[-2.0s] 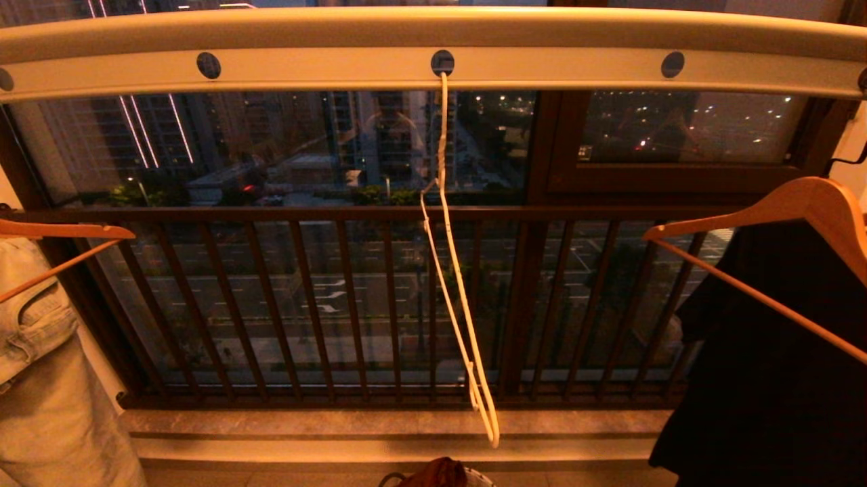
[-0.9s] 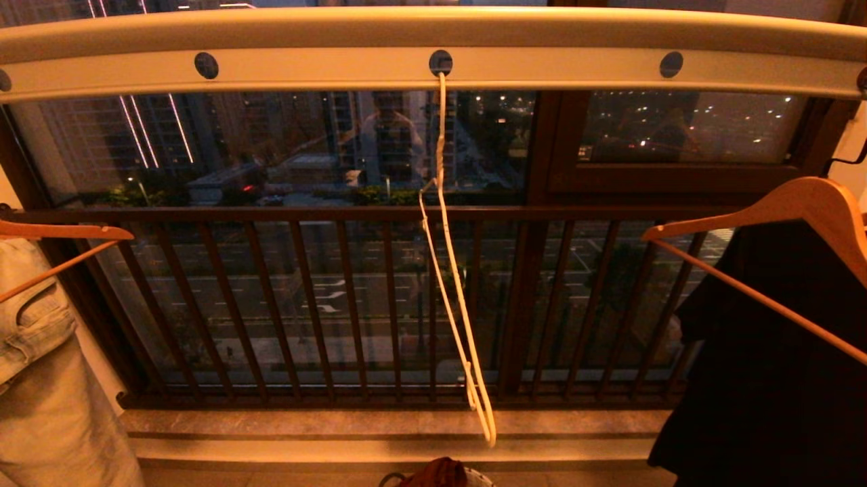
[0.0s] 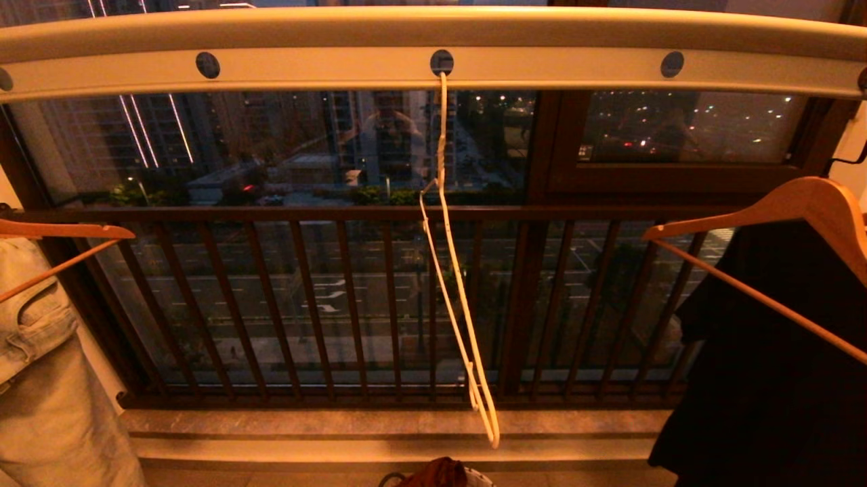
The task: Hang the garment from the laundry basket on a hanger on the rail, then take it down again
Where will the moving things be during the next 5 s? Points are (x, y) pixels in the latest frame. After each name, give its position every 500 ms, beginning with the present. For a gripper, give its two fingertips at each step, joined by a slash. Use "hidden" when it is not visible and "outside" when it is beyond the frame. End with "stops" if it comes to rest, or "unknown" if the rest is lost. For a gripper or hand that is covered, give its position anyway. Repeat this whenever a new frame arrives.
white wire hanger: (455, 271) (455, 271) (455, 271) (455, 271) (455, 270) (455, 267) (455, 261) (466, 247) (470, 242) (475, 240) (484, 242)
robot's right gripper: outside (805, 213)/(805, 213) (595, 198)/(609, 196) (452, 220)/(527, 205) (414, 244)/(506, 221) (411, 267)/(502, 240) (428, 271)/(490, 250) (460, 259)/(465, 257) (465, 260)/(469, 259) (469, 256)/(474, 254) (476, 256)/(481, 254)

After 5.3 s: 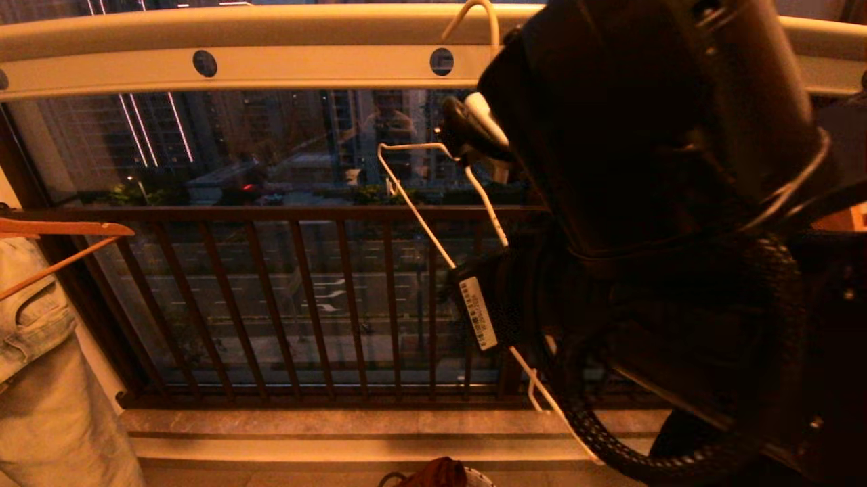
white wire hanger: (489, 243) (518, 277) (528, 318) (518, 336) (505, 329) (515, 327) (519, 326) (519, 326) (519, 328) (519, 332) (522, 335)
robot's right gripper: (484, 263)/(490, 260) (544, 330)/(549, 326) (587, 379)/(590, 375) (573, 395)/(575, 390) (558, 387)/(560, 383) (560, 383)/(562, 379) (561, 382)/(564, 378) (562, 381)/(565, 377) (562, 382)/(565, 378) (563, 386)/(566, 383) (565, 389)/(567, 385)

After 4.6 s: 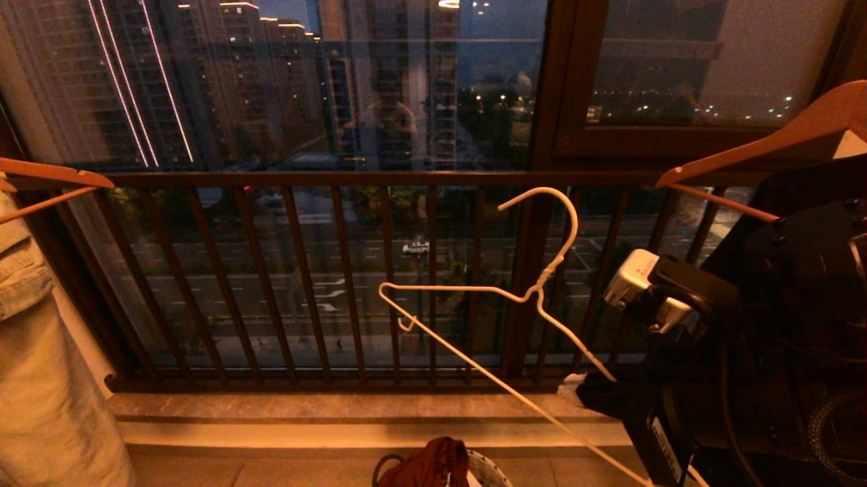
white wire hanger: (519, 333) (522, 335) (526, 338) (532, 341) (539, 343) (544, 336) (547, 324) (552, 322) (557, 322) (564, 321) (573, 314)
dark red drawstring shorts: (432, 472) (431, 467) (429, 461) (429, 449) (428, 436) (428, 422) stops
robot's right gripper: (564, 387)/(566, 383) (566, 389)/(569, 386) (571, 392)/(573, 389) (576, 395)/(579, 391) (584, 395)/(587, 391) (588, 391)/(591, 387) (586, 382)/(589, 378) (590, 380)/(593, 376) (593, 376)/(596, 372) (599, 372)/(601, 369) (605, 367)/(608, 363)

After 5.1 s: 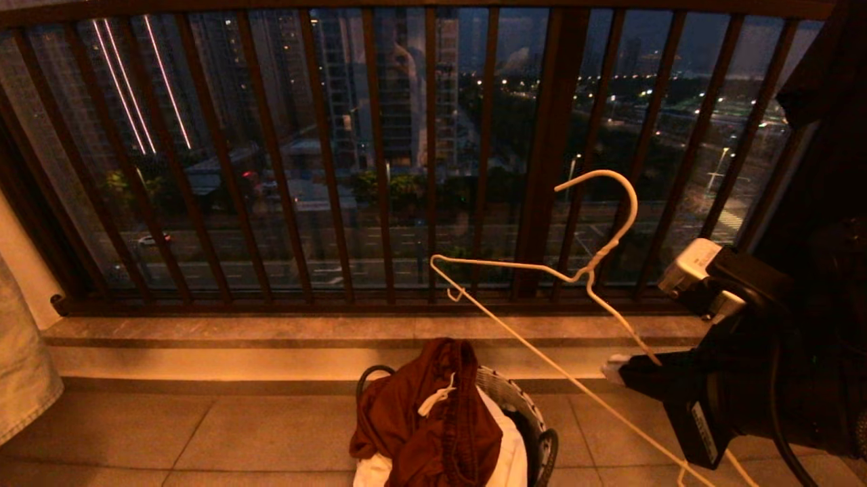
white wire hanger: (576, 313) (589, 301) (608, 277) (621, 254) (631, 245) (644, 239) (665, 227) (673, 222) (680, 217) (687, 212) (697, 202)
dark red drawstring shorts: (428, 415) (428, 408) (428, 400) (428, 392) (428, 386) stops
robot's left gripper: outside outside outside outside outside outside outside outside outside (82, 436)/(85, 437) (252, 334)/(254, 336)
robot's right gripper: (607, 365)/(609, 362) (616, 357)/(619, 354) (629, 336)/(632, 333) (636, 311)/(639, 308) (642, 302)/(645, 299) (651, 295)/(654, 293) (667, 286)/(671, 284) (670, 285)/(674, 283) (674, 284)/(677, 282) (689, 271)/(692, 269) (698, 260)/(702, 258)

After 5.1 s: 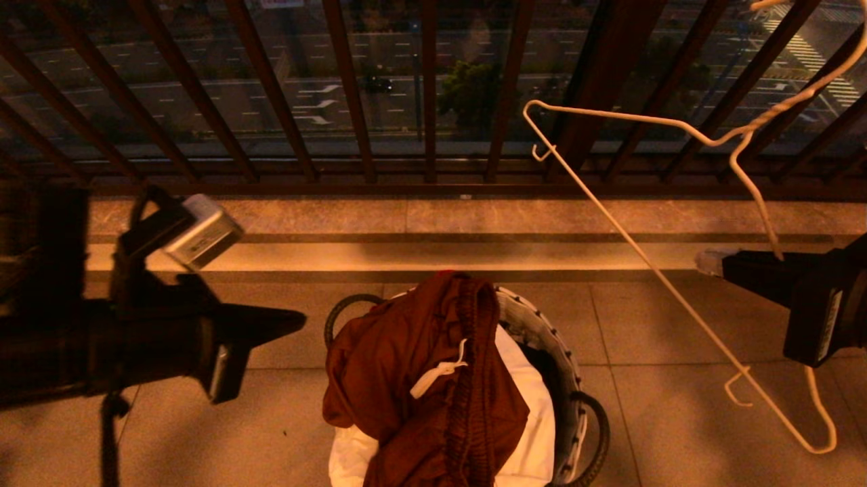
white wire hanger: (699, 199) (714, 190) (711, 191) (708, 192) (709, 191) (713, 189) (716, 187) (717, 186) (719, 184) (727, 180) (744, 174)
robot's left gripper: (303, 315)/(305, 317) (422, 286)/(424, 288) (451, 264)/(477, 286) (453, 255)/(494, 298) (456, 252)/(502, 305) (463, 248)/(506, 308) (466, 253)/(502, 318) (460, 255)/(493, 321) (466, 264)/(492, 317) (478, 287)/(480, 291) (474, 260)/(476, 263)
robot's right gripper: (700, 257)/(703, 255) (713, 244)/(717, 242) (707, 246)/(711, 245) (706, 247)/(710, 245) (709, 246)/(713, 244) (713, 244)/(717, 242) (714, 243)/(718, 241) (717, 241)/(721, 240) (717, 241)/(721, 239) (722, 237)/(726, 235) (743, 227)/(748, 226)

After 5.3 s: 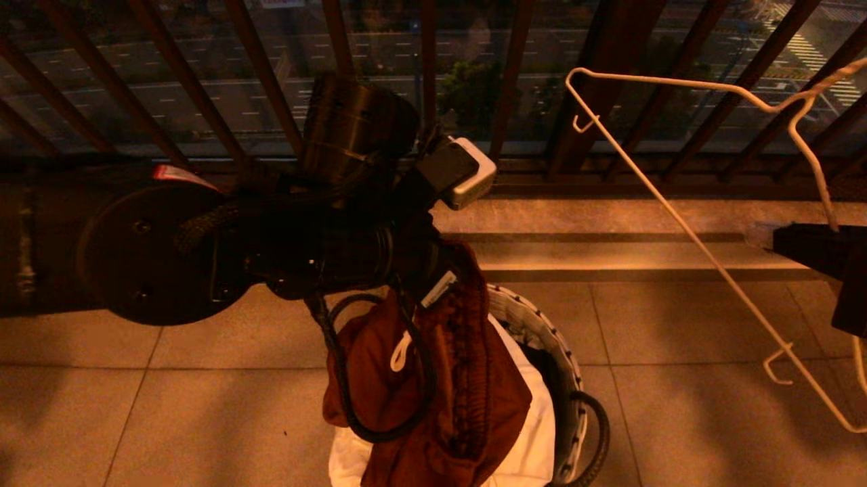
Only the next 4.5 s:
white wire hanger: (753, 170) (767, 180) (760, 230) (721, 265) (663, 275) (620, 256) (636, 222) (674, 221) (760, 207) (787, 199)
dark red drawstring shorts: (431, 372) (419, 355) (410, 345) (405, 330) (399, 316) (395, 299) (393, 284) (390, 282) (385, 279) (376, 271)
robot's left gripper: (451, 244)/(454, 247) (387, 202)/(390, 205) (345, 187)/(349, 190) (334, 163)/(338, 166) (328, 136)/(332, 139) (322, 98)/(327, 101) (317, 58)/(323, 62) (312, 55)/(318, 59) (297, 64)/(303, 68) (287, 54)/(293, 58)
robot's right gripper: (748, 230)/(752, 228) (763, 247)/(766, 245) (790, 311)/(789, 307) (761, 364)/(759, 359) (706, 384)/(704, 378) (657, 362)/(656, 357) (672, 340)/(670, 334) (716, 345)/(713, 338) (863, 346)/(856, 338) outside

